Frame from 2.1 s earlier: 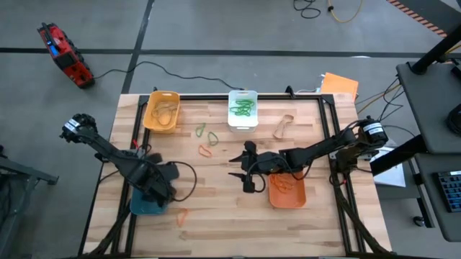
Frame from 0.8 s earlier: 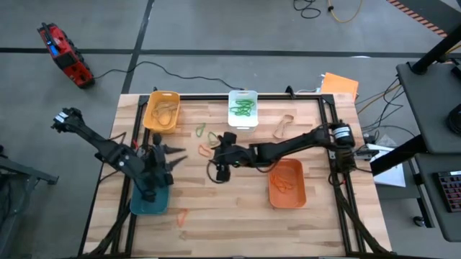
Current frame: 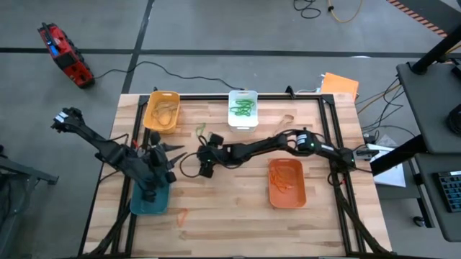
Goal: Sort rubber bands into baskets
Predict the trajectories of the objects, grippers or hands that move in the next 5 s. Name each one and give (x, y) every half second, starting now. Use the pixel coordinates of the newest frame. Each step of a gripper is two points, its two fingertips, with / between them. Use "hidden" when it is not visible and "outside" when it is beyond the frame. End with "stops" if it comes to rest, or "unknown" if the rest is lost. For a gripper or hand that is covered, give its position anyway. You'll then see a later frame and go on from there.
robot's right gripper: (199, 158)/(202, 150) (201, 158)/(203, 154) (205, 160)/(205, 160) (207, 162)/(207, 162) (203, 158)/(204, 155) (203, 164)/(204, 156) (204, 161)/(204, 160) (204, 162)/(204, 162) (217, 165)/(217, 165) (246, 162)/(246, 162) (283, 165)/(283, 164)

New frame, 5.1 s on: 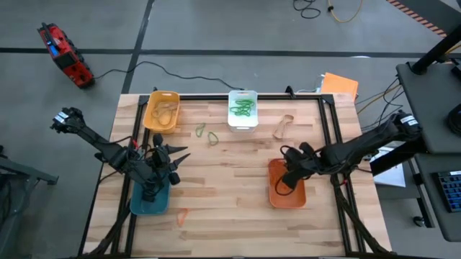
robot's left gripper: (188, 148)/(190, 153) (188, 148)/(190, 153) (188, 148)/(190, 153) (193, 153)/(195, 158) (212, 166)/(210, 171) (199, 167)/(197, 172) (201, 167)/(198, 172) (203, 169)/(201, 174) (207, 170)/(205, 176) stops
robot's right gripper: (284, 166)/(284, 165) (274, 168)/(276, 163) (246, 173)/(247, 166) (244, 171)/(244, 165) (243, 168)/(243, 163) (242, 162)/(242, 158) (242, 159)/(242, 156) (242, 148)/(242, 147) stops

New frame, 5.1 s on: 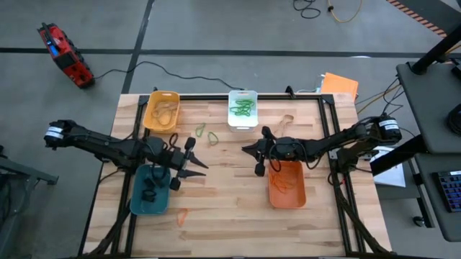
robot's left gripper: (208, 169)/(206, 174) (208, 167)/(206, 172) (210, 168)/(208, 174) (209, 167)/(208, 172) (196, 163)/(194, 169) (201, 166)/(199, 171) (202, 167)/(200, 172) (185, 161)/(184, 167) (187, 161)/(185, 166) (181, 153)/(179, 159) (184, 145)/(183, 151)
robot's right gripper: (241, 149)/(241, 148) (241, 148)/(242, 148) (241, 149)/(242, 148) (242, 149)/(242, 149) (242, 149)/(242, 149) (242, 149)/(242, 149) (243, 150)/(243, 150) (244, 137)/(244, 136) (255, 138)/(255, 137) (268, 147)/(269, 146) (278, 132)/(278, 132)

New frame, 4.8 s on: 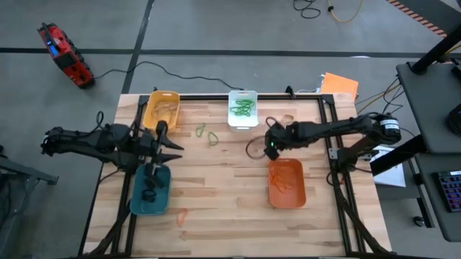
wide tan rubber band: (283, 127) hidden hidden hidden hidden (263, 134) (243, 146) (223, 159) (218, 160) stops
robot's left gripper: (184, 150)/(182, 156) (183, 140)/(183, 146) (183, 140)/(183, 146) (184, 141)/(184, 146) (188, 143)/(188, 148) (190, 145)/(189, 151) (198, 154)/(196, 163) (212, 151)/(210, 165) (219, 156)/(217, 170) (223, 159)/(222, 170) (222, 163)/(222, 164)
robot's right gripper: (277, 143)/(277, 142) (276, 133)/(277, 132) (274, 138)/(278, 134) (275, 139)/(279, 135) (277, 131)/(277, 131) (266, 124)/(266, 124) (241, 153)/(241, 153) (221, 161)/(221, 161) (217, 162)/(217, 162) (216, 164)/(216, 164) (217, 166)/(217, 166)

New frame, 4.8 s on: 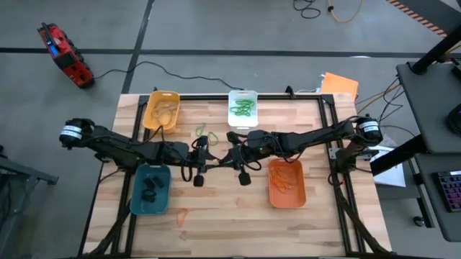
wide tan rubber band: (218, 163) (216, 157) (203, 146) (189, 134) hidden hidden hidden hidden hidden (166, 112) (166, 112)
robot's left gripper: (223, 162)/(223, 166) (219, 154)/(219, 154) (208, 141)/(208, 141) (181, 112)/(181, 112) (158, 99)/(158, 99) (159, 106)/(159, 106) (157, 104)/(158, 105) (153, 100)/(158, 105) (164, 106)/(170, 112) (194, 148)/(195, 157) (203, 141)/(204, 150)
robot's right gripper: (217, 165)/(217, 165) (219, 166)/(218, 165) (224, 161)/(224, 153) (229, 163)/(229, 154) (230, 164)/(231, 155) (231, 164)/(232, 156) (231, 164)/(232, 156) (231, 165)/(232, 157) (232, 165)/(232, 157) (233, 167)/(234, 158) (246, 167)/(246, 159)

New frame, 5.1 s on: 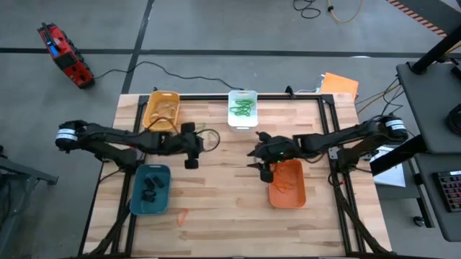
green rubber band: (200, 130) hidden hidden hidden hidden hidden (212, 145) (213, 148) (216, 148) (219, 148) (220, 148)
robot's left gripper: (204, 140)/(204, 148) (200, 132)/(201, 139) (199, 133)/(199, 140) (198, 132)/(198, 138) (196, 137)/(196, 139) (204, 144)/(204, 144) (213, 146)/(213, 146) (212, 151)/(211, 153) (211, 147)/(211, 153) (212, 149)/(212, 149) (218, 146)/(218, 146)

